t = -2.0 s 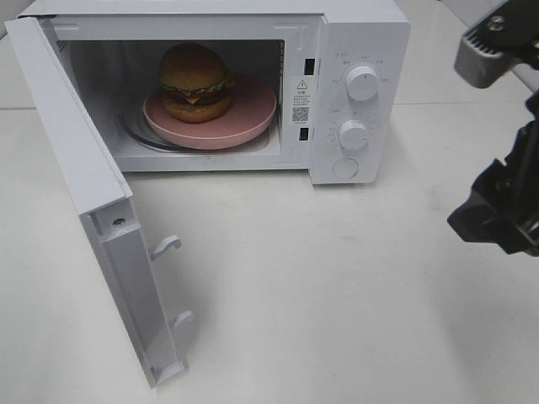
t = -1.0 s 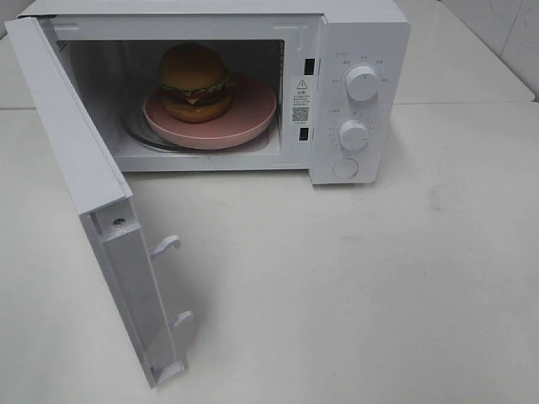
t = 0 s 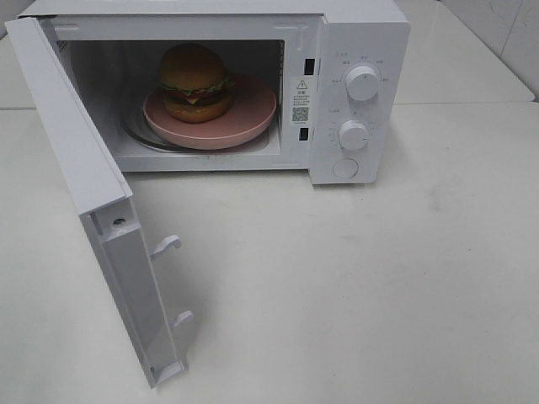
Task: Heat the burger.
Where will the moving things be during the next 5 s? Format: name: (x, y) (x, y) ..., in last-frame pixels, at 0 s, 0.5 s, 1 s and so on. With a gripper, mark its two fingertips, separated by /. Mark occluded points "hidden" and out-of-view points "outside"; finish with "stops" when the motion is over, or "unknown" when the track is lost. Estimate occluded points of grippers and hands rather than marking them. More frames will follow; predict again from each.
white microwave door: (94, 194) (94, 194) (94, 194) (94, 194) (94, 194) (94, 194) (94, 194) (94, 194) (94, 194) (94, 194) (112, 183)

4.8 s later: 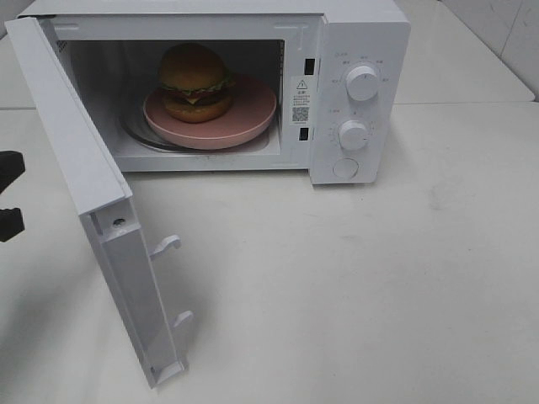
white microwave door: (94, 194) (137, 167) (154, 145) (170, 123) (177, 109) (177, 104) stops
left gripper: (21, 156)/(24, 167) (104, 166)/(106, 176) (141, 132)/(145, 140) (179, 99)/(185, 104) (222, 90)/(229, 93) (241, 89)/(249, 92) (250, 107)/(258, 110) (284, 149)/(295, 155) (297, 181)/(312, 189) (202, 194)/(202, 206) (103, 208)/(95, 222)

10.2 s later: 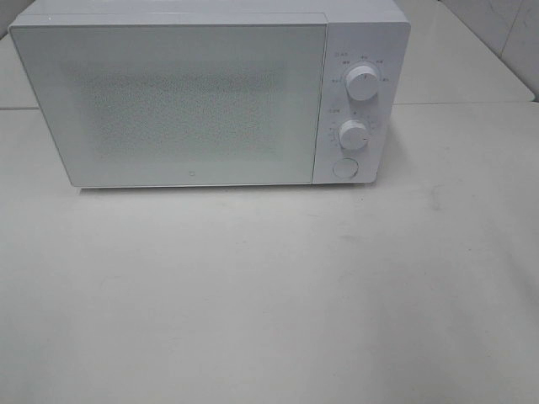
right gripper: outside (512, 101)/(515, 84) (489, 113)/(496, 99) (414, 136)/(424, 128) (386, 159)/(394, 155) (353, 164)/(361, 162) (346, 147)/(358, 145) (336, 135)/(368, 135) (329, 134)/(375, 134) (324, 135)/(381, 134) (322, 133)/(383, 133)

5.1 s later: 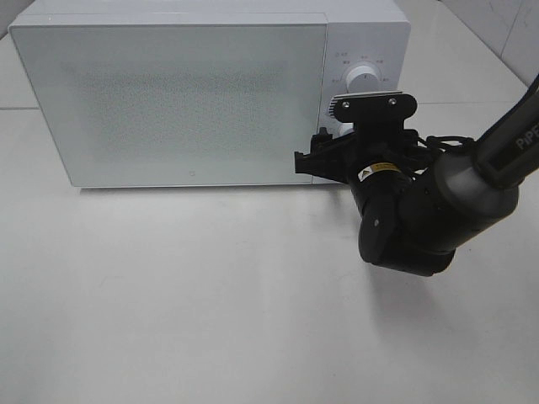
right gripper: (323, 132)/(383, 132) (335, 131)/(371, 132) (338, 130)/(368, 133) (339, 128)/(368, 136) (341, 125)/(367, 140) (347, 121)/(362, 144) (353, 119)/(355, 147) (355, 119)/(352, 148) (356, 119)/(349, 148) stops

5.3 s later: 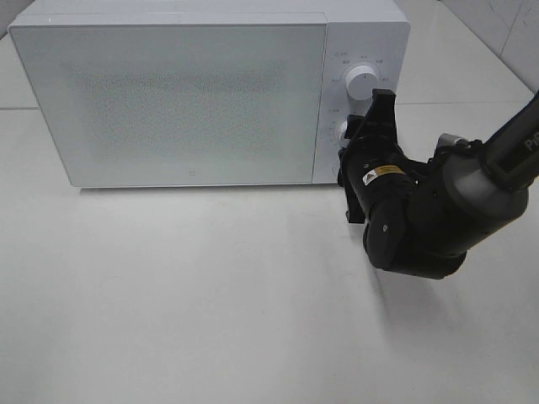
right gripper: (356, 120)/(347, 149) (349, 110)/(340, 162) (338, 120)/(328, 160) (317, 155)/(308, 171) (323, 214)/(325, 208) (362, 299)/(366, 287) (430, 342)/(428, 332) outside outside outside outside

